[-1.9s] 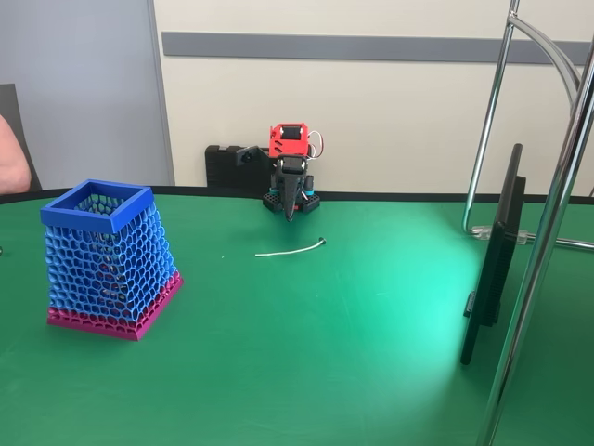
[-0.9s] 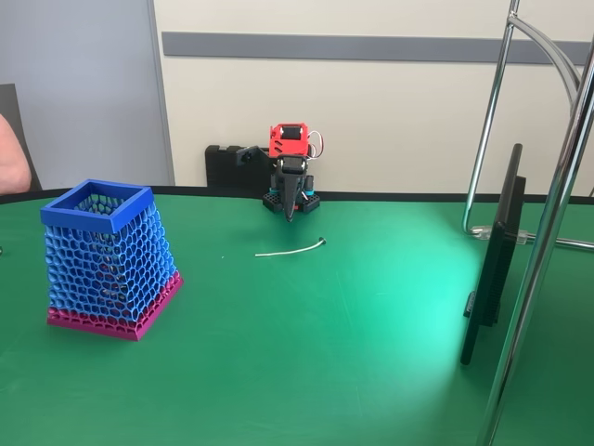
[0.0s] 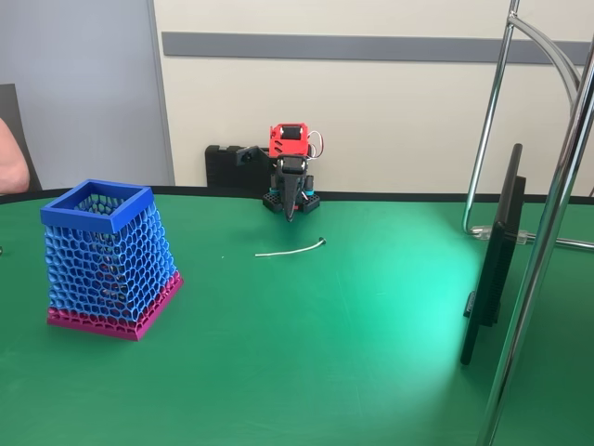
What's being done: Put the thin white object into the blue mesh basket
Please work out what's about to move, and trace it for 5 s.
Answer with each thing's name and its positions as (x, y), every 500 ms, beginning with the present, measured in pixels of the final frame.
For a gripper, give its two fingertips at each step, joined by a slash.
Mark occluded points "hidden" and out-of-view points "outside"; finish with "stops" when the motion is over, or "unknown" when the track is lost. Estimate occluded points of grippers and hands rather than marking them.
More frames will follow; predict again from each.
black robot gripper: (289, 219)/(291, 220) (290, 224)/(292, 225) (288, 223)/(290, 224) (299, 220)/(301, 221) (299, 226)/(301, 227) (308, 232)/(315, 232) (318, 238)/(324, 238) (326, 236)/(333, 237) (316, 240)/(323, 242) stops

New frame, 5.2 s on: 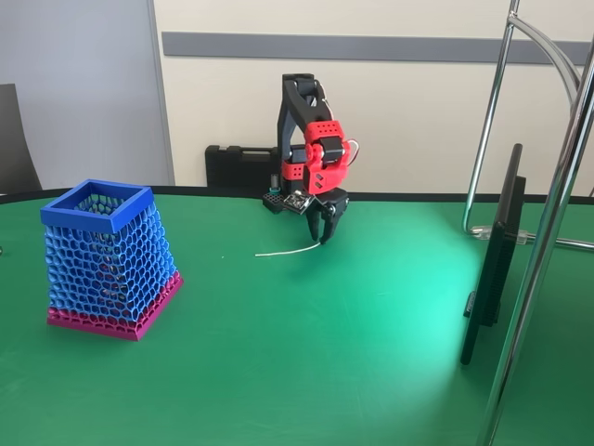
thin white wick with metal tab: (291, 250) (291, 250) (288, 246) (297, 230) (236, 185) (158, 162) (119, 167) (112, 170) (113, 172) hidden hidden
black robot gripper: (316, 242)/(323, 244) (315, 243)/(322, 246) (317, 240)/(320, 242) (331, 228)/(335, 229) (279, 183)/(281, 182) (187, 159)/(187, 154) (130, 160)/(126, 151) (115, 162)/(104, 142) (120, 160)/(103, 129) (140, 159)/(126, 128) (191, 173)/(182, 145)

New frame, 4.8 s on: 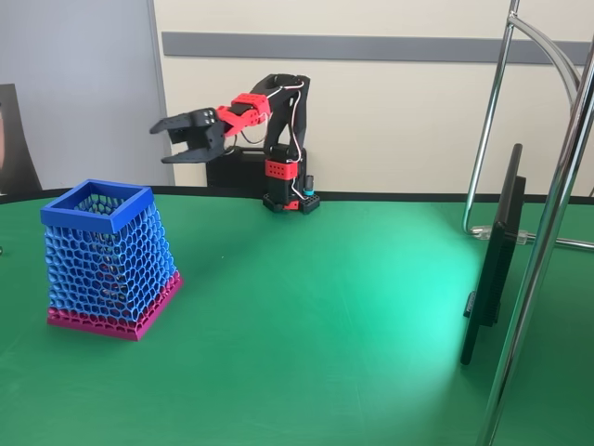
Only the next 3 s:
black robot gripper: (162, 161)/(150, 131) (234, 190)/(228, 167) (276, 206)/(274, 193) (280, 215)/(281, 215) (283, 218)/(284, 219) stops

